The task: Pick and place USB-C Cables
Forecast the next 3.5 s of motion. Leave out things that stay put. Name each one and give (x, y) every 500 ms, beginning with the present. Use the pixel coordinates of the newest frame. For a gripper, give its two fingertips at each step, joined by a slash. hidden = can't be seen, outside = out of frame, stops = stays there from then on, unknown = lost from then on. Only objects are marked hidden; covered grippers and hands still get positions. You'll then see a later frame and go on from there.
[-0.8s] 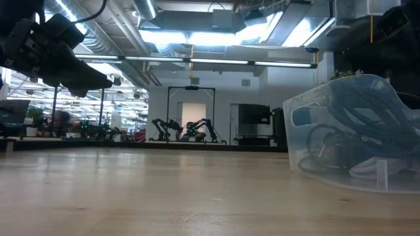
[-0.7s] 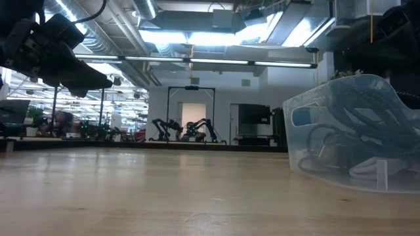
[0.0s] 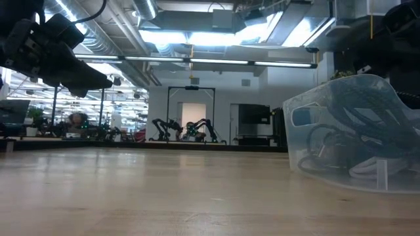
robot's left gripper: (112, 84)/(107, 79) (112, 84)/(107, 79) (112, 85)/(107, 80) (115, 80)/(111, 76) (108, 70)/(104, 65) stops

